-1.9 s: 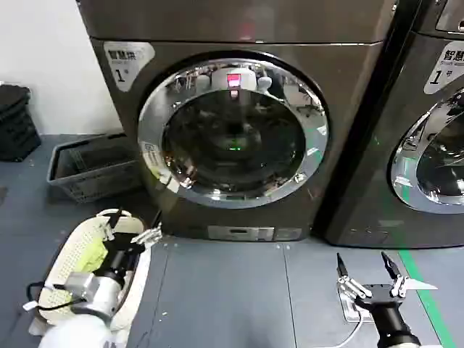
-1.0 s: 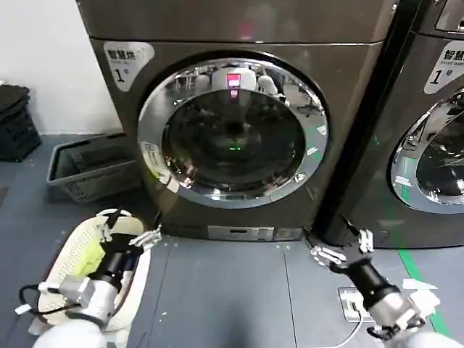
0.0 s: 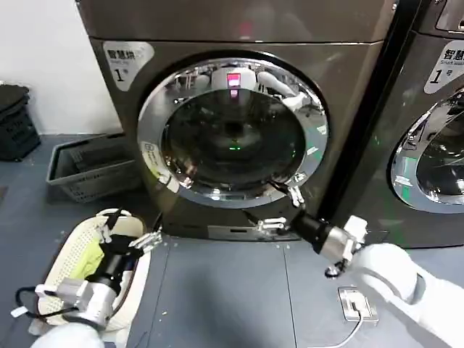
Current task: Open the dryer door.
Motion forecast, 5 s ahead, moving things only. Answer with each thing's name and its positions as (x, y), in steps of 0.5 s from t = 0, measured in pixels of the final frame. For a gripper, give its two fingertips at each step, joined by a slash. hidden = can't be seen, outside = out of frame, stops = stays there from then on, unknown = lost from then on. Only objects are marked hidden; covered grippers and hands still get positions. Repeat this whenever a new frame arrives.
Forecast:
round chrome-rimmed glass dryer door: (233, 133) (233, 133) (233, 133) (233, 133) (233, 133) (233, 133) (233, 133) (233, 134) (232, 137) (228, 141) (225, 146)
left gripper: (121, 208)/(162, 212) (121, 209)/(162, 213) (121, 209)/(161, 213) (120, 209)/(161, 213) (119, 209)/(161, 213) (119, 209)/(161, 213) (119, 209)/(161, 213) (119, 209)/(161, 213) (111, 209)/(153, 213) (97, 208)/(139, 214) (84, 208)/(125, 214)
right gripper: (242, 210)/(268, 181) (216, 199)/(240, 169) (194, 190)/(219, 159) (177, 182)/(203, 152) (160, 178)/(187, 147) (143, 178)/(173, 148) (134, 176)/(164, 149) (132, 175)/(163, 149) (132, 184)/(162, 155) (130, 200)/(159, 166) (129, 216)/(156, 177)

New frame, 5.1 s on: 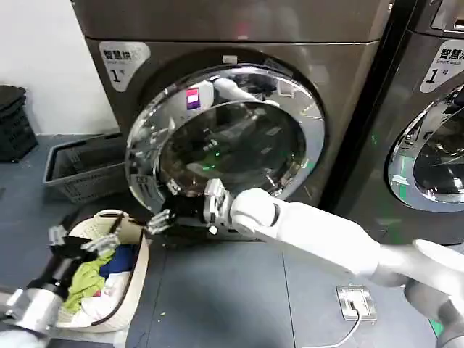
round chrome-rimmed glass dryer door: (225, 146) (223, 159) (230, 173) (240, 187) (252, 199) (262, 207) (302, 225) (336, 229) (368, 229) (392, 225) (398, 212)
left gripper: (81, 208)/(123, 214) (54, 186)/(95, 194) (91, 173)/(125, 192) (137, 172)/(156, 206) (201, 194)/(205, 246) (229, 201)/(232, 251) (254, 207)/(265, 249) (282, 205)/(290, 254) (312, 209)/(319, 257) (337, 207)/(345, 254) (360, 199)/(367, 246)
right gripper: (128, 220)/(156, 179) (131, 258)/(159, 210) (149, 291)/(171, 231) (172, 324)/(189, 257) (192, 339)/(215, 268) (236, 301)/(253, 244) (312, 271)/(338, 227) (406, 299)/(428, 258) outside outside outside

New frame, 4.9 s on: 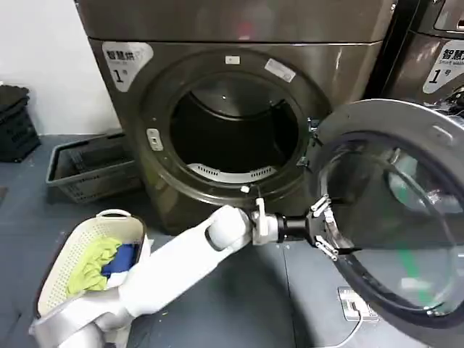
round chrome-rimmed glass dryer door: (397, 216) (399, 194) (399, 183) (398, 177) (397, 173) (398, 179) stops
left gripper: (355, 201)/(362, 249) (377, 194)/(386, 237) (378, 188)/(389, 229) (376, 184)/(389, 225) (372, 182)/(387, 221) (307, 199)/(326, 238) (212, 206)/(238, 226) (135, 229)/(160, 227) (107, 262)/(135, 247) (98, 274)/(129, 255) (93, 275)/(124, 253)

